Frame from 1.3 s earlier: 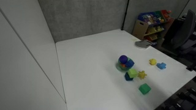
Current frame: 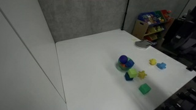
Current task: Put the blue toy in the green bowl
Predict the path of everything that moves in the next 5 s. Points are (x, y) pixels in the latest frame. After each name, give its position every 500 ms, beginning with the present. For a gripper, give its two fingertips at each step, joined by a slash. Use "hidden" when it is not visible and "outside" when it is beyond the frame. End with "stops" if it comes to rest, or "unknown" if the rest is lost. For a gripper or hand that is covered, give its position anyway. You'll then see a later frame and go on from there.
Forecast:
gripper: (184, 39)/(176, 43) (179, 45)/(169, 47) (180, 53)/(169, 54) (181, 57)/(169, 57) (182, 56)/(169, 56) (179, 59)/(167, 57) (175, 65)/(164, 63) (171, 66)/(160, 64) (168, 67)/(158, 64) (166, 68)/(157, 66) (164, 67)/(159, 66)

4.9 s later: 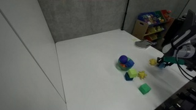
light blue toy: (162, 65) (159, 61) (152, 56) (148, 54) (143, 54) (138, 54) (134, 56) (130, 58) stops
gripper: (164, 67)/(158, 66) (161, 64)/(157, 63) (153, 58)/(150, 58) (151, 57)/(148, 57) (148, 56)/(144, 56) (139, 55)/(136, 55) (135, 59)/(132, 59) (133, 59)/(128, 59) (133, 57)/(125, 58) (132, 50)/(124, 50) (137, 45)/(130, 45)

